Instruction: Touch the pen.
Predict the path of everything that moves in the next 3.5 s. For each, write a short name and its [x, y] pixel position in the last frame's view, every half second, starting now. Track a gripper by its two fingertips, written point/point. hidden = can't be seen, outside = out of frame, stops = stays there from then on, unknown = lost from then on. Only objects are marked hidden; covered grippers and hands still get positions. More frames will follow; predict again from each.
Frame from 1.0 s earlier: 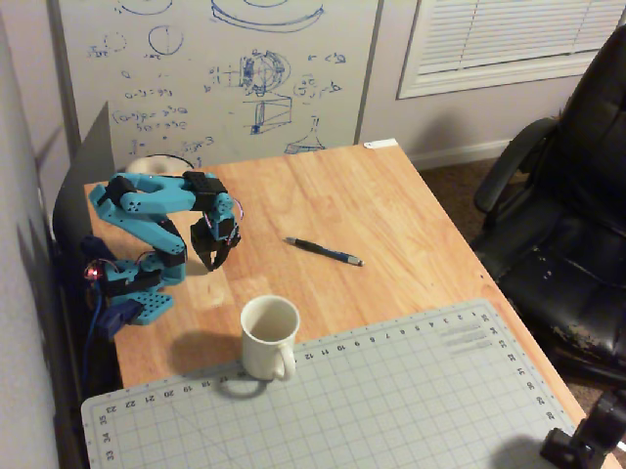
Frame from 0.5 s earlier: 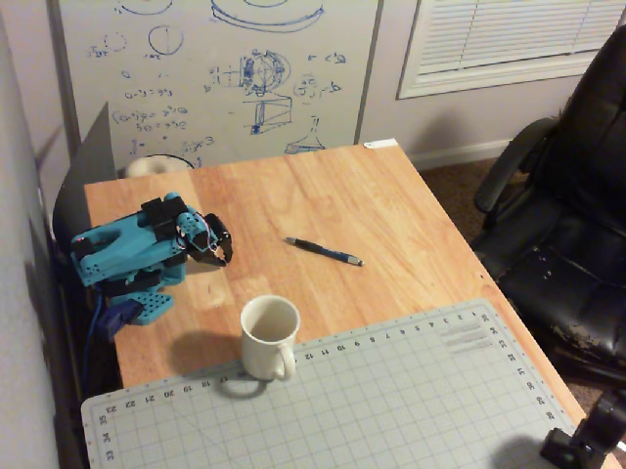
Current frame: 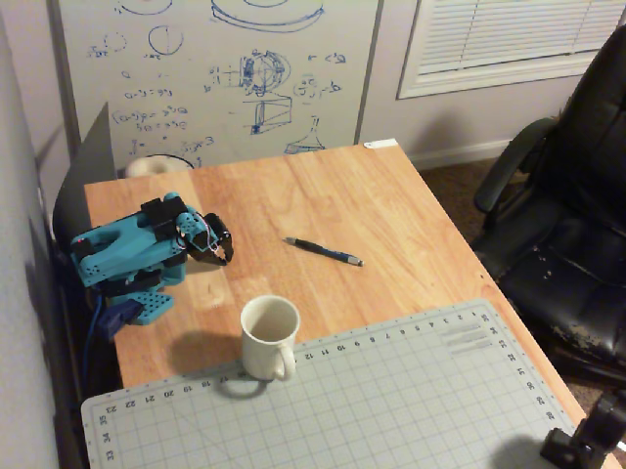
black robot gripper: [225, 265]/[229, 262] [234, 245]/[238, 241] [265, 231]/[270, 227] [299, 241]/[303, 238] [311, 236]/[316, 234] [310, 240]/[314, 238] stops

